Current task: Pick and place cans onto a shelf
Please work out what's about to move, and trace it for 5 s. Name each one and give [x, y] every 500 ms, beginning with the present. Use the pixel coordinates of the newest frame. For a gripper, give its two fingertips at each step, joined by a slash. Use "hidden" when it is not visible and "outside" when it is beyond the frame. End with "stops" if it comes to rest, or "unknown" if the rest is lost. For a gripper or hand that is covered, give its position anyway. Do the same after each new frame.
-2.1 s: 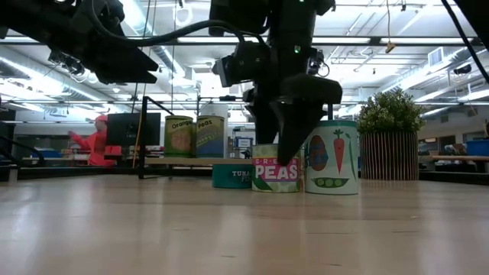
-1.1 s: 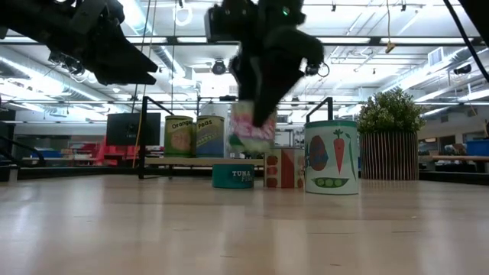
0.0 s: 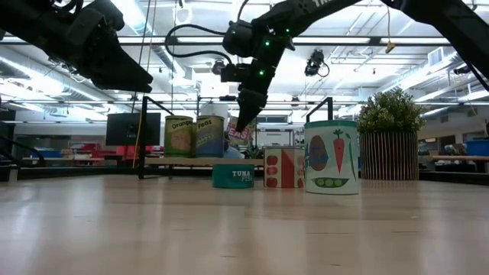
short green peas can with pink label: [240, 131] [238, 130] [248, 144] [251, 146] [251, 147] [243, 147] [242, 147] [237, 147] [235, 147] stops
robot's right gripper: [236, 130]/[237, 124] [232, 128]/[233, 122] [243, 143]/[244, 139] [250, 142]/[250, 135] [264, 144]/[265, 135] [258, 145]/[262, 136] [240, 139]/[248, 133] [253, 144]/[260, 136] [247, 140]/[257, 134] [246, 140]/[256, 136] [257, 146]/[263, 142]

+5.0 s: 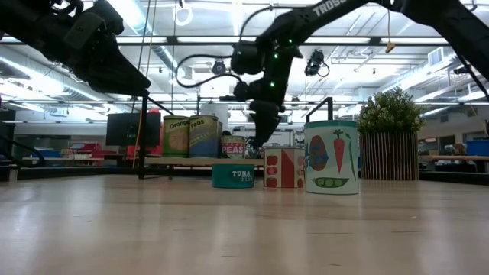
red and white diced tomatoes can: [284, 168] [284, 168] [285, 168] [285, 168] [287, 168] [290, 168] [294, 168] [295, 168] [276, 152] [255, 130] [273, 135]
white mixed vegetables can: [332, 157] [332, 157] [332, 157] [332, 157] [332, 157] [332, 157] [336, 157] [341, 157] stops
robot's right gripper: [257, 146]/[263, 142] [248, 136]/[243, 133] [271, 151]/[259, 144] [261, 152]/[256, 140] [259, 145]/[257, 136] [275, 159]/[257, 151] [299, 170]/[276, 163] [309, 169]/[277, 163] [290, 162]/[274, 158] [242, 123]/[250, 122] [263, 133]/[278, 133]

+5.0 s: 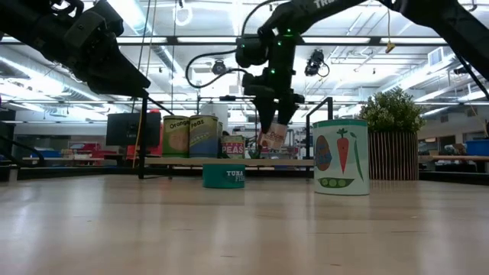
red and white diced tomatoes can: [273, 135] [275, 141] [274, 144] [273, 146] [273, 146] [273, 146] [266, 146] [254, 146] [252, 146] [249, 146] [242, 146]
robot's right gripper: [263, 133]/[278, 133] [266, 138]/[280, 139] [257, 136]/[274, 138] [270, 118]/[273, 118] [298, 141]/[279, 133] [289, 147]/[269, 138] [278, 149]/[266, 140] [258, 146]/[260, 138] [268, 141]/[269, 133] [268, 150]/[274, 141] [252, 146]/[259, 139]

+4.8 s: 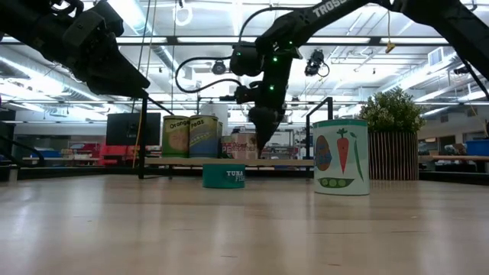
red and white diced tomatoes can: [244, 146] [239, 146] [234, 146] [228, 146] stops
white mixed vegetables can: [342, 157] [342, 157] [342, 157] [342, 157] [342, 157] [344, 157] [345, 157] [324, 147] [285, 126] [268, 115] [270, 127]
robot's right gripper: [259, 148]/[265, 141] [246, 144]/[253, 136] [256, 144]/[260, 135] [263, 138]/[262, 134] [284, 130]/[281, 132] [311, 136]/[312, 139] [345, 157]/[344, 156] [332, 158]/[329, 157] [280, 124]/[273, 124] [261, 106]/[258, 105] [266, 127]/[259, 126]

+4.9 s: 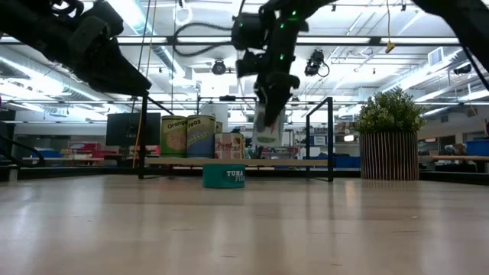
white mixed vegetables can: [269, 125] [272, 131] [277, 138] [282, 140] [286, 141] [279, 141] [266, 141] [261, 141] [261, 140] [259, 140] [257, 140]
robot's right gripper: [265, 124]/[260, 123] [270, 131]/[263, 129] [274, 138]/[268, 136] [283, 145]/[276, 142] [293, 146]/[284, 140] [302, 143]/[290, 133] [277, 141]/[268, 127] [286, 140]/[279, 127] [267, 132]/[268, 126] [260, 129]/[259, 125] [254, 127]/[253, 122]

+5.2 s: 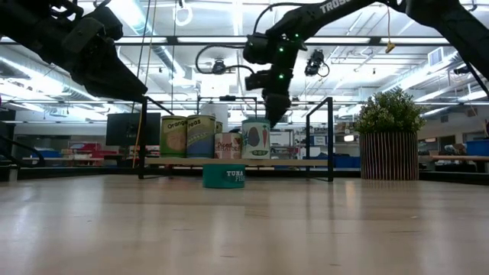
teal tuna fish can: [224, 176] [224, 176] [224, 176] [224, 176] [224, 176] [224, 176] [224, 176] [224, 176] [226, 173] [233, 154] [238, 139]
robot's left gripper: [145, 100]/[147, 91] [144, 102]/[144, 91] [135, 114]/[135, 101] [136, 113]/[136, 100] [135, 113]/[136, 100] [137, 111]/[138, 100] stops
robot's right gripper: [266, 131]/[265, 123] [283, 136]/[283, 131] [273, 141]/[274, 133] [270, 140]/[273, 130] [284, 139]/[284, 126] [254, 126]/[258, 122] [203, 144]/[209, 139] [205, 160]/[212, 154] [204, 176]/[213, 170] [202, 183]/[211, 177] [218, 114]/[229, 114]

